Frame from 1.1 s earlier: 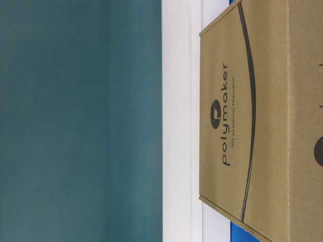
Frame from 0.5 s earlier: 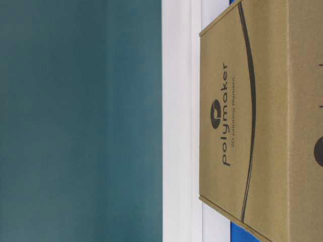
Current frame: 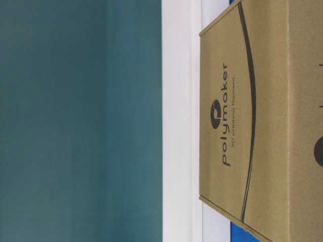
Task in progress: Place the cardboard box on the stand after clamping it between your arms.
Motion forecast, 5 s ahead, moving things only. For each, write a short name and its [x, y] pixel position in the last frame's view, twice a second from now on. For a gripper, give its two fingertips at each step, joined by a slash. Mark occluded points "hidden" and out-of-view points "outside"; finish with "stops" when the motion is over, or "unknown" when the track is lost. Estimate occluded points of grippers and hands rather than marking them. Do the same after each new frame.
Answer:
brown cardboard box: [283, 118] [283, 118] [283, 118] [283, 118] [283, 118] [282, 118] [270, 116] [221, 113] [172, 110] [140, 110] [139, 115]
left gripper: outside outside outside outside [263, 222]/[285, 236] [263, 215]/[284, 232] [253, 213]/[272, 232] [205, 211]/[218, 230] [157, 210]/[164, 228] [127, 207]/[130, 225] [129, 202]/[131, 218]
right gripper: outside outside outside outside [264, 15]/[284, 2] [269, 26]/[289, 10] [257, 24]/[276, 8] [209, 25]/[223, 7] [161, 25]/[171, 7] [131, 29]/[137, 11] [132, 40]/[138, 22]

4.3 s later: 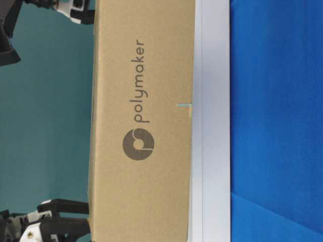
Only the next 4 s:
brown cardboard box: [140, 109] [140, 113] [139, 117] [139, 120] [139, 119] [140, 118] [149, 118] [156, 117] [159, 115]
left gripper: [126, 209]/[130, 227] [128, 204]/[131, 221] [130, 199]/[132, 214] [131, 194]/[132, 208] [130, 189]/[130, 200] [129, 185]/[129, 193] [137, 186]/[138, 194] [142, 185]/[144, 193] [144, 183]/[146, 190]
right gripper: [131, 25]/[137, 7] [132, 36]/[138, 18] [132, 47]/[138, 29] [134, 54]/[140, 37] [138, 56]/[145, 41] [142, 57]/[149, 44] [150, 59]/[158, 45] [156, 58]/[164, 45] [159, 56]/[168, 43]

